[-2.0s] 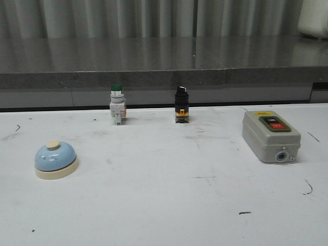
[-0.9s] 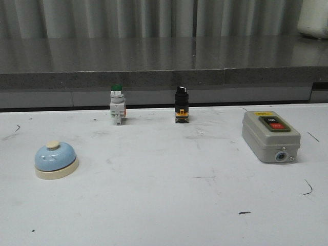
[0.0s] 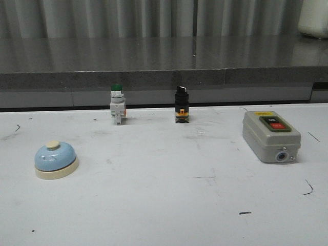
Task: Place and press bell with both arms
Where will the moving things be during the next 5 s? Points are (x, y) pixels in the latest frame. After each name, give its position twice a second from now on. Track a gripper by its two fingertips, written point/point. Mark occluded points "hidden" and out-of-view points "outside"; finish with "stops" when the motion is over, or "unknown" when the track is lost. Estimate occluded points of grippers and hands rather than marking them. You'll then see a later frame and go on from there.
blue bell with cream base: (56, 160) (56, 160) (56, 160) (69, 158) (101, 151) (132, 143) (145, 143) (145, 147) (145, 150) stops
robot's left gripper: outside (2, 112)/(45, 112) (45, 150)/(82, 155) (45, 168)/(75, 173) (74, 140)/(98, 146) (138, 138)/(161, 145) (137, 144)/(163, 154) (140, 104)/(161, 109) (43, 85)/(44, 85) outside outside

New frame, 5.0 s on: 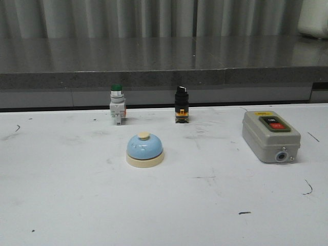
robot's right gripper: outside outside outside (306, 28)/(306, 28) (161, 90)/(161, 90) (138, 112)/(138, 112) (138, 127)/(138, 127) (152, 59)/(152, 59) outside outside outside

